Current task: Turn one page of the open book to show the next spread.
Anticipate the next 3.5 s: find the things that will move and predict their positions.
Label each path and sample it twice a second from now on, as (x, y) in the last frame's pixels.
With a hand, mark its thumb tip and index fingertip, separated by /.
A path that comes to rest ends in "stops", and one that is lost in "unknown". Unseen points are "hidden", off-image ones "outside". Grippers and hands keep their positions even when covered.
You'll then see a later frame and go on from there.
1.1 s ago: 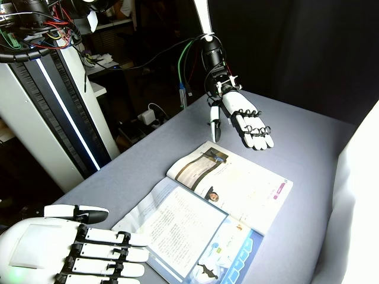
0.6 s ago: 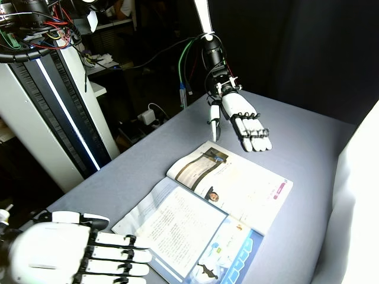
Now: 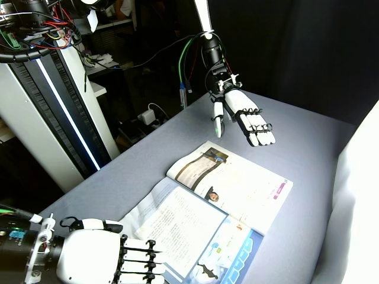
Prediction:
printed book page: (189, 233) (200, 226) (215, 204) (233, 184) (231, 179) (228, 185) stops
left white robot hand: (121, 227)/(165, 247) (140, 214)/(181, 230) (165, 194)/(204, 204) (191, 151)/(213, 144) (182, 113)/(210, 92) (155, 117)/(193, 92) (126, 162)/(178, 151) (116, 186)/(155, 186)
right white robot hand: (219, 137)/(255, 146) (217, 135)/(251, 146) (216, 135)/(247, 147) (216, 138)/(242, 151) (216, 136)/(247, 148) (216, 133)/(249, 146) (214, 130)/(249, 139) (211, 130)/(255, 131)

